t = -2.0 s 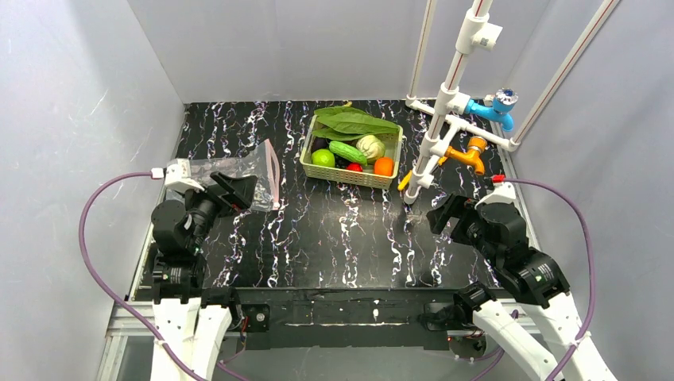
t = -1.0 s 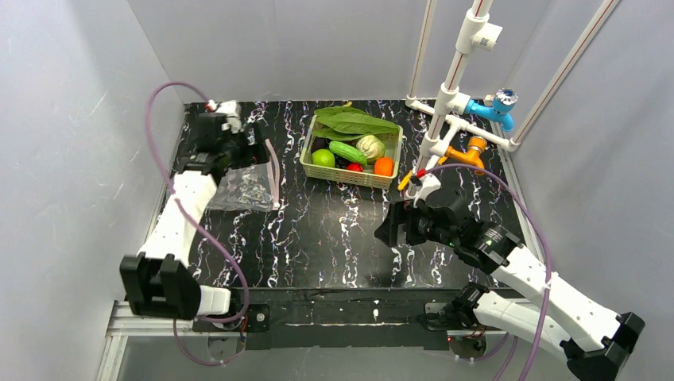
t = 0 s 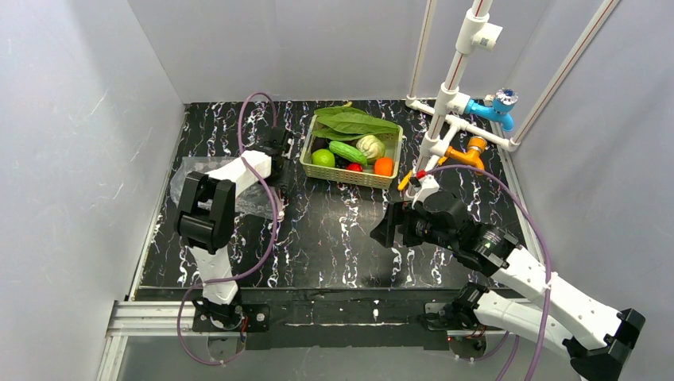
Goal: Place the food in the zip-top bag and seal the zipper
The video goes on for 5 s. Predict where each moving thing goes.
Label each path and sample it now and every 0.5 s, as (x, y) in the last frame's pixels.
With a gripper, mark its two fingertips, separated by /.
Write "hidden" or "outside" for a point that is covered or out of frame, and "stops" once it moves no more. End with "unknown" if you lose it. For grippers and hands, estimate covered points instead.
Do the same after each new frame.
clear zip-top bag: (230, 184) (238, 183) (247, 172) (264, 161) (278, 160) (284, 159) (287, 164) (281, 167) (272, 161) (262, 166) (247, 154)
robot's left gripper: (271, 185)/(280, 187) (278, 185)/(278, 185) (272, 164)/(272, 164) (283, 161)/(283, 161) (294, 163)/(294, 163) (293, 161)/(293, 161) (286, 160)/(288, 161) (282, 159)/(282, 159) (252, 153)/(252, 153) (252, 159)/(252, 159) (228, 150)/(228, 150)
robot's right gripper: (371, 233)/(396, 229) (371, 233)/(397, 231) (362, 236)/(389, 234) (339, 211)/(367, 210) (308, 160)/(339, 164) (296, 152)/(325, 153) (308, 168)/(308, 168) (298, 170)/(298, 170) (291, 164)/(301, 161) (308, 168)/(334, 152) (340, 149)/(367, 131)

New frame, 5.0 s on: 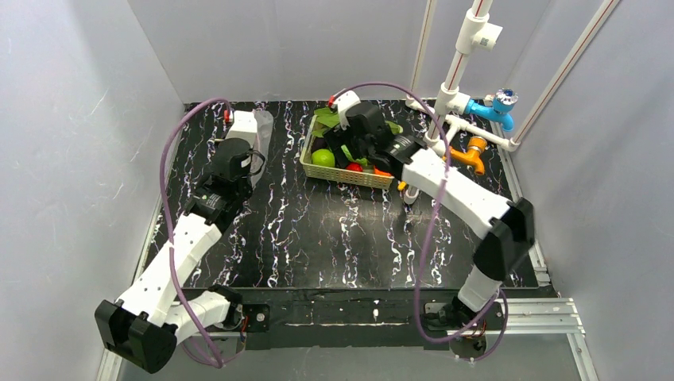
clear zip-top bag: (247, 154) (233, 161) (225, 161) (225, 161) (227, 165) (228, 168) (234, 171) (257, 172) (266, 172) (273, 175) (279, 176)
green leafy vegetable: (352, 122) (352, 122) (352, 124) (352, 124) (353, 119) (357, 112) (340, 124) (343, 143) (337, 135) (316, 103) (302, 100)
robot's left gripper: (229, 151)/(229, 151) (219, 152)/(219, 152) (217, 160)/(217, 160) (221, 160)/(221, 160) (225, 161)/(225, 161) (233, 161)/(233, 161) (237, 162)/(237, 162) (261, 165)/(261, 165) (271, 164)/(271, 164) (286, 165)/(286, 165) (293, 166)/(293, 166)
robot's right gripper: (340, 149)/(367, 132) (352, 135)/(371, 113) (352, 142)/(366, 118) (349, 136)/(363, 112) (351, 124)/(357, 112) (354, 112)/(356, 108) (350, 110)/(354, 107) (353, 151)/(357, 149) (346, 140)/(350, 140) (325, 113)/(328, 113) (302, 111)/(306, 111)

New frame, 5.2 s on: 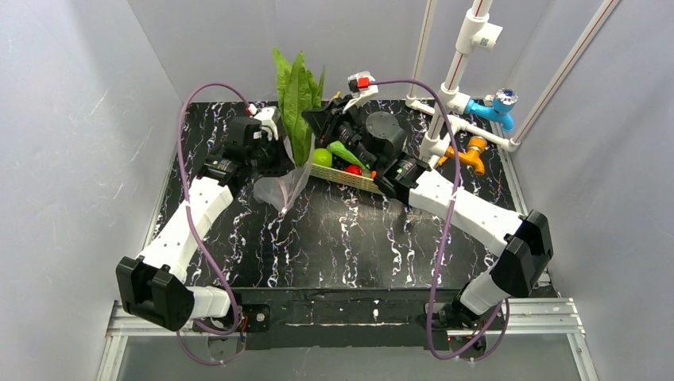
clear zip-top bag: (281, 177) (283, 177) (277, 179) (268, 183) (271, 178) (273, 173) (273, 171) (274, 169) (275, 168) (275, 163) (271, 156)
green leafy vegetable: (297, 102) (291, 130) (294, 142) (298, 150) (296, 168) (298, 166) (302, 168) (306, 170) (303, 171) (300, 174) (298, 179)
robot's left gripper: (294, 165)/(294, 165) (289, 161)/(289, 161) (285, 162)/(285, 162) (282, 158)/(282, 158) (285, 159)/(285, 159) stops
robot's right gripper: (304, 111)/(307, 111) (296, 142)/(299, 141) (297, 151)/(301, 151) (301, 161)/(305, 161) (289, 179)/(302, 176) (291, 184)/(315, 178) (322, 165)/(348, 163) (338, 183)/(346, 183) (314, 179)/(321, 179) (312, 175)/(320, 175) (309, 176)/(315, 176)

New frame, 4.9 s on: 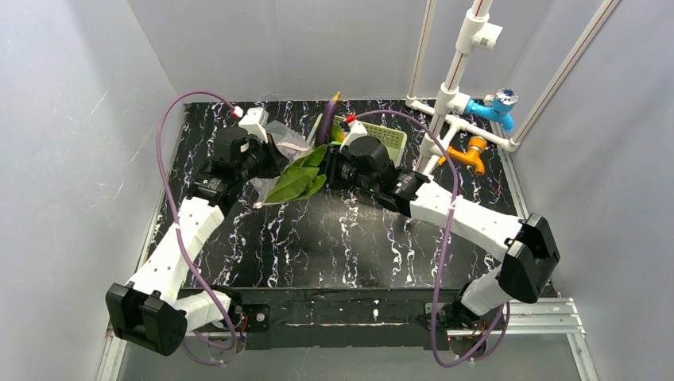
clear zip-top bag: (274, 159) (269, 156) (279, 178) (303, 207) (304, 215) (299, 216) (303, 206) (312, 167) (305, 201) (305, 179) (301, 189)
green leafy vegetable: (298, 178) (299, 181) (303, 177) (311, 178) (307, 201) (303, 214) (307, 204) (322, 182) (310, 226) (316, 190) (309, 213)
robot's left gripper: (289, 159)/(289, 159) (291, 160)/(291, 160) (289, 176)/(289, 176) (307, 194)/(307, 194) (305, 192)/(305, 192) (304, 191)/(304, 191) (303, 187)/(303, 187) (296, 159)/(296, 159) (291, 194)/(291, 194) (287, 190)/(287, 190) (283, 172)/(287, 172)
robot's right gripper: (309, 175)/(316, 175) (308, 175)/(312, 175) (314, 154)/(314, 154) (322, 177)/(322, 177) (336, 179)/(351, 176) (334, 187)/(355, 187) (310, 171)/(331, 167) (315, 127)/(315, 127) (318, 172)/(318, 172) (317, 158)/(317, 158) (303, 166)/(303, 166)

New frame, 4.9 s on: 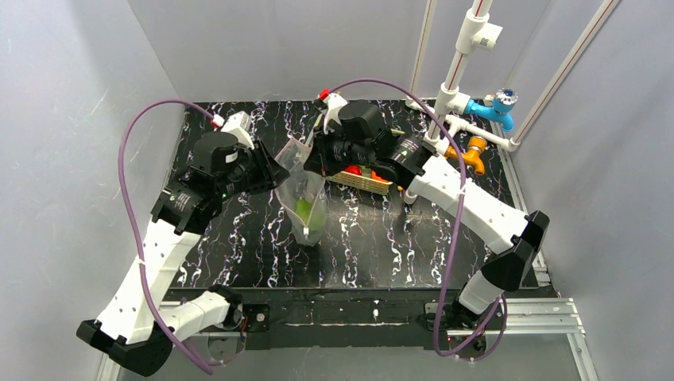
clear zip-top bag: (302, 190) (282, 186) (259, 183) (264, 177) (262, 175) (260, 177) (260, 177) (259, 177) (261, 190) (285, 201) (300, 205)
green leafy vegetable: (309, 215) (286, 206) (256, 201) (261, 198) (259, 195) (257, 196) (257, 196) (257, 196) (262, 205) (289, 219) (302, 225)
purple eggplant: hidden hidden hidden (327, 120) (327, 120) (327, 121) (326, 122) (327, 112) (327, 96) (344, 122) (368, 138)
robot's left gripper: (283, 173)/(288, 172) (272, 167)/(272, 167) (258, 164)/(258, 164) (264, 156)/(264, 156) (260, 161)/(260, 161) (259, 160)/(259, 160) (259, 160)/(259, 160) (258, 163)/(258, 163) (268, 175)/(268, 175) (291, 185)/(291, 185) (309, 193)/(309, 193)
robot's right gripper: (304, 166)/(304, 166) (288, 161)/(290, 161) (284, 151)/(306, 147) (324, 120)/(352, 117) (328, 115)/(354, 114) (322, 95)/(347, 99) (322, 101)/(334, 105) (322, 82)/(331, 83) (316, 68)/(327, 67) (330, 90)/(341, 87) (354, 106)/(364, 102)

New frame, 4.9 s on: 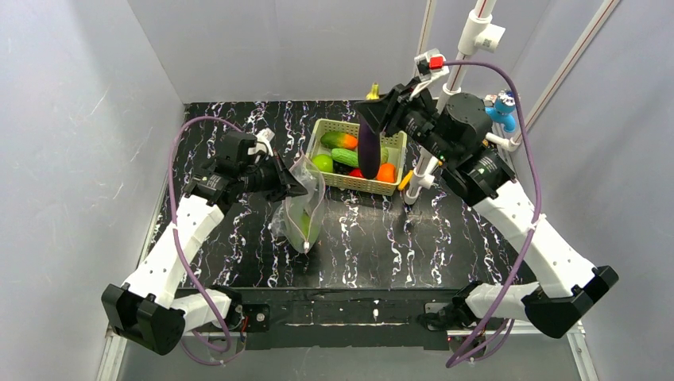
clear zip-top bag: (300, 205) (300, 206) (304, 204) (311, 207) (305, 206) (305, 206) (302, 201) (276, 195) (269, 211) (270, 207) (271, 199)
green leafy vegetable: (302, 225) (302, 225) (309, 221) (318, 227) (309, 222) (308, 227) (306, 226) (276, 217) (267, 226) (267, 221) (266, 216)
purple eggplant: (370, 136) (357, 150) (314, 156) (302, 147) (311, 177) (312, 200) (312, 208) (283, 198) (277, 215) (280, 212) (279, 205)
robot's left gripper: (308, 191)/(308, 191) (309, 192)/(309, 192) (307, 187)/(307, 187) (306, 183)/(306, 183) (305, 185)/(305, 185) (305, 184)/(305, 184) (303, 181)/(303, 181) (268, 166)/(268, 166) (281, 199)/(281, 199) (279, 188)/(279, 188) (276, 182)/(276, 182)
robot's right gripper: (354, 103)/(365, 99) (339, 120)/(347, 113) (292, 132)/(299, 123) (280, 131)/(287, 119) (287, 159)/(293, 148) (297, 163)/(313, 138) (326, 165)/(351, 154) (351, 179)/(379, 172) (350, 195)/(376, 187) (344, 195)/(371, 185) (351, 179)/(379, 171)

